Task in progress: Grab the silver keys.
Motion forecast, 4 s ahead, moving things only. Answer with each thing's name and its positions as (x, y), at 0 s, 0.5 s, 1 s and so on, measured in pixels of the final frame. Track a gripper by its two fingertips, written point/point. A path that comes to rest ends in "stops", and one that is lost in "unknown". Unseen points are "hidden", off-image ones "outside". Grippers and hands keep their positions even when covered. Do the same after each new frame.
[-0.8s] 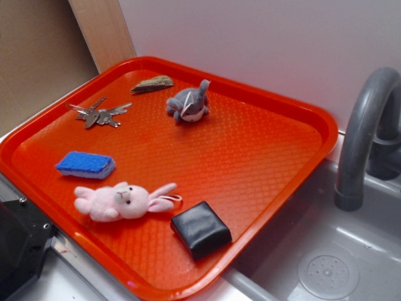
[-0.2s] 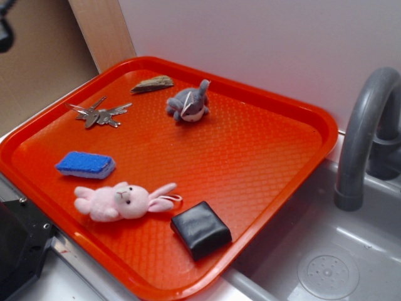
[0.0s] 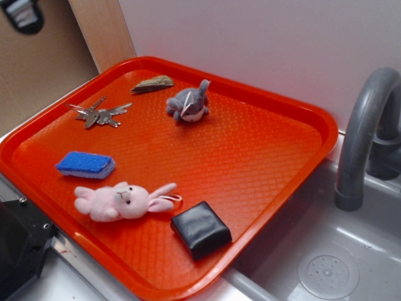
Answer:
silver keys: (100, 115) (100, 115) (100, 115) (100, 115) (100, 115) (100, 115) (100, 115) (114, 89) (130, 37)
robot's right gripper: outside/(35, 15) outside/(67, 14) (91, 40)/(67, 74) (91, 62)/(72, 97) (89, 79)/(70, 112) (84, 89)/(69, 113) (78, 98)/(72, 109) (93, 69)/(93, 78) outside/(102, 6)

